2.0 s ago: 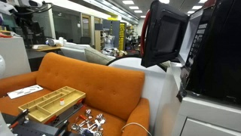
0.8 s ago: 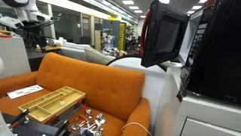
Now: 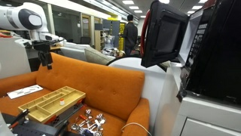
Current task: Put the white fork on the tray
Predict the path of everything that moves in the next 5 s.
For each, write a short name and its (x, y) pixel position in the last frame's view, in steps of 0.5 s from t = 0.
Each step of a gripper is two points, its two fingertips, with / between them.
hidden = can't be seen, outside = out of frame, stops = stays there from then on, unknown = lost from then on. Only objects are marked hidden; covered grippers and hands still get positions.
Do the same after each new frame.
gripper: (50, 69)/(45, 66) (52, 82)/(47, 79) (57, 94)/(55, 89) (56, 93)/(54, 89) (63, 98)/(63, 93) (73, 107)/(75, 102) (74, 107)/(76, 102) (79, 107)/(83, 102) (88, 115)/(95, 110) (90, 117)/(97, 112) (89, 120)/(98, 117)

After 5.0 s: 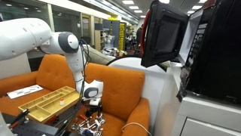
white plastic fork: (98, 123) (98, 123) (98, 123) (98, 123) (98, 123) (98, 123) (101, 121) (100, 108) (95, 97) (88, 95) (79, 98)
gripper: (89, 120)/(98, 117) (92, 125)/(101, 122) (93, 125)/(102, 122) (94, 125)/(102, 122) (96, 125)/(98, 124) (96, 126)/(99, 125) (99, 123)/(101, 122) (99, 110)/(100, 108) (95, 97)/(96, 96) (87, 94)/(87, 92) (77, 94)/(76, 93)

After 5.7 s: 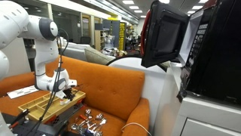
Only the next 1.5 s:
gripper: (72, 101)/(70, 100) (68, 103)/(66, 102) (69, 102)/(64, 99) (75, 95)/(71, 89)

